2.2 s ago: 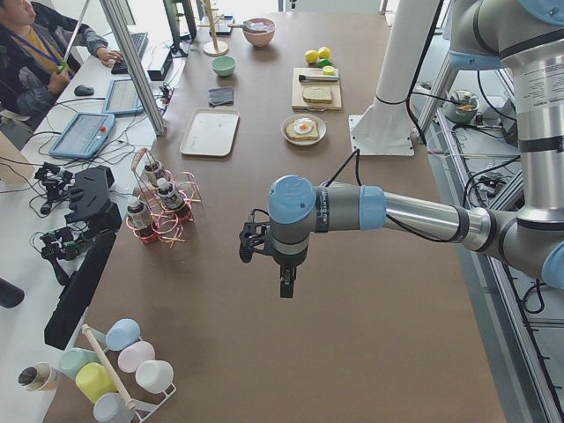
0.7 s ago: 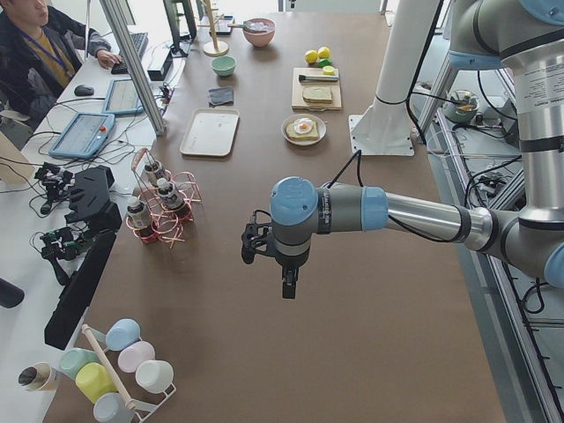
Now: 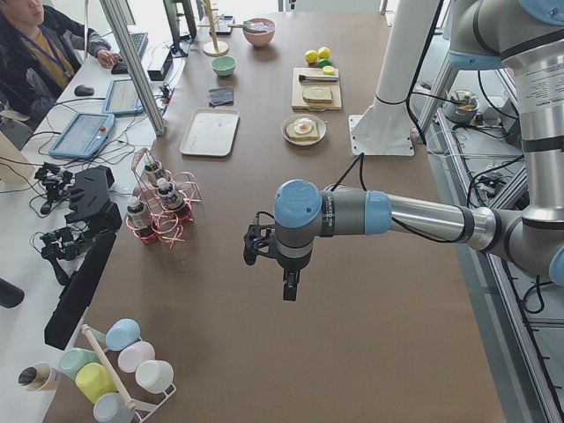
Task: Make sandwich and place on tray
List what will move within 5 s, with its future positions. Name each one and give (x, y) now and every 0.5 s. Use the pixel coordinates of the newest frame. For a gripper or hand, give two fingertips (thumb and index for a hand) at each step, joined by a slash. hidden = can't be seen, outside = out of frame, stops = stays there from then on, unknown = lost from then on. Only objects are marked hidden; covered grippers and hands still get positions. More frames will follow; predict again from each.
robot's right gripper: (293, 11)/(291, 5) (291, 20)/(290, 15) (295, 49)/(297, 45) (307, 76)/(308, 71) (312, 86)/(312, 80) (313, 91)/(314, 85) (316, 92)/(316, 87) (316, 93)/(316, 88) (317, 91)/(317, 91) stops

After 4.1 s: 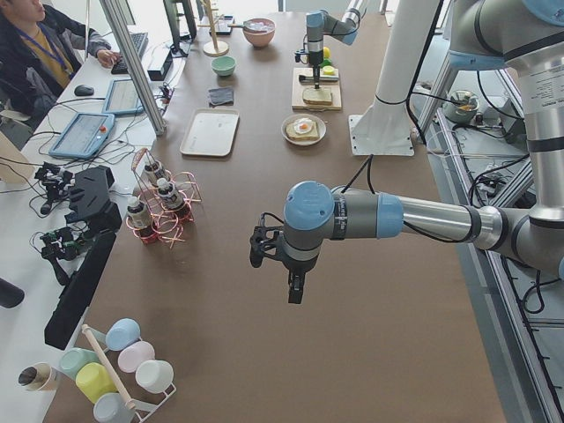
plain bread slice: (317, 95) (315, 93) (313, 90) (311, 88) (311, 86) (310, 85) (305, 90) (303, 97) (304, 107) (305, 116) (305, 119)
robot's right gripper: (317, 91)/(317, 91) (317, 89)/(317, 89) (315, 87)/(315, 87) (310, 81)/(310, 81) (309, 78)/(309, 78) (309, 77)/(309, 77) (304, 81)/(304, 81) (300, 88)/(300, 88) (302, 100)/(302, 100) (303, 108)/(303, 108) (304, 112)/(304, 112)

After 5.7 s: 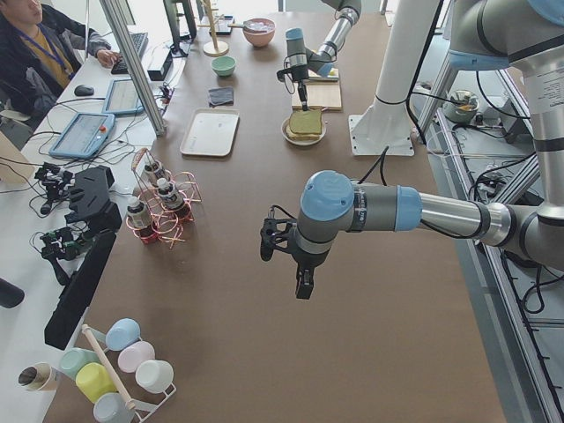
robot's left gripper: (300, 293)/(302, 259) (300, 293)/(302, 260) (300, 294)/(302, 260) (297, 288)/(298, 254) (287, 250)/(288, 220) (284, 223)/(286, 196) (284, 217)/(286, 191) (284, 217)/(287, 191) (281, 205)/(283, 180) (280, 168)/(281, 147) (285, 156)/(285, 137)
robot's right gripper: (305, 113)/(305, 113) (305, 114)/(305, 114) (303, 113)/(304, 113) (292, 102)/(294, 103) (280, 80)/(282, 81) (278, 63)/(277, 63) (273, 52)/(271, 50) (269, 46)/(267, 40) (270, 36)/(268, 29) (274, 27)/(271, 19) (280, 20)/(277, 12)

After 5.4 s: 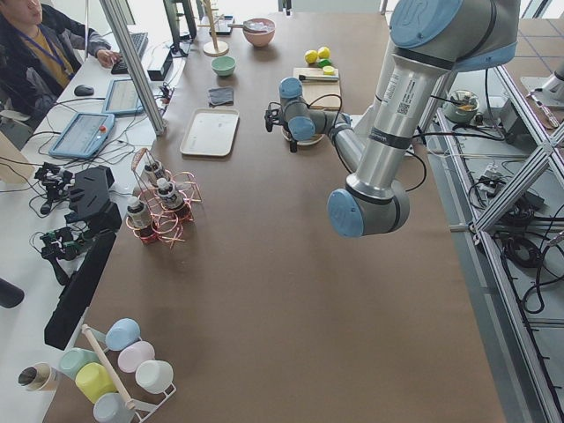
plain bread slice: hidden hidden hidden hidden hidden hidden hidden hidden (223, 119) (213, 123) (212, 123)
round white plate: (303, 130) (303, 130) (303, 130) (301, 128) (298, 125) (296, 123) (270, 121) (246, 122) (223, 124) (212, 127) (210, 128)
bread slice with fried egg: hidden hidden (302, 130) (300, 128) (298, 126) (295, 124) (269, 122) (245, 123) (222, 125) (211, 128) (210, 129)
robot's left gripper: (293, 152)/(293, 135) (299, 155)/(299, 139) (303, 151)/(303, 142) (305, 146)/(305, 145) (305, 144)/(305, 143) (295, 139)/(295, 139) (270, 136)/(270, 136) (244, 136)/(244, 136) (228, 138)/(228, 138) (216, 142)/(216, 141) (211, 141)/(211, 140)

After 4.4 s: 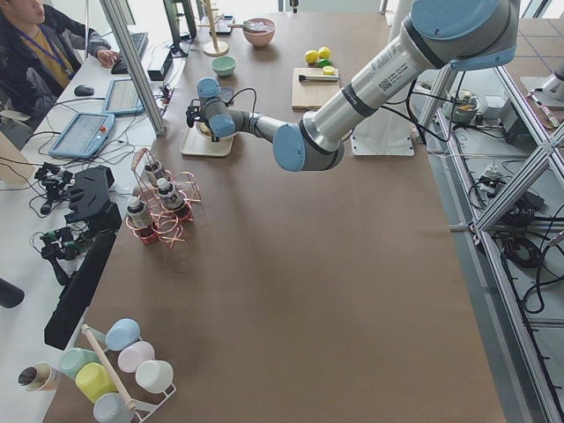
hand on the right: (110, 66)/(118, 62) (110, 66)/(118, 62) (110, 66)/(118, 62) (110, 66)/(118, 62) (110, 66)/(118, 62) (110, 66)/(118, 62) (106, 64)/(113, 62) (99, 61)/(105, 62) (103, 53)/(109, 53) (108, 45)/(113, 43) (113, 37)/(117, 34)
robot's left gripper: (218, 141)/(218, 141) (212, 141)/(212, 141) (210, 141)/(210, 141) (211, 142)/(211, 141) (211, 143)/(211, 142) (206, 145)/(206, 136) (216, 153)/(217, 141) (233, 184)/(239, 164) (247, 253)/(259, 228) (271, 290)/(282, 261) (273, 289)/(284, 261)

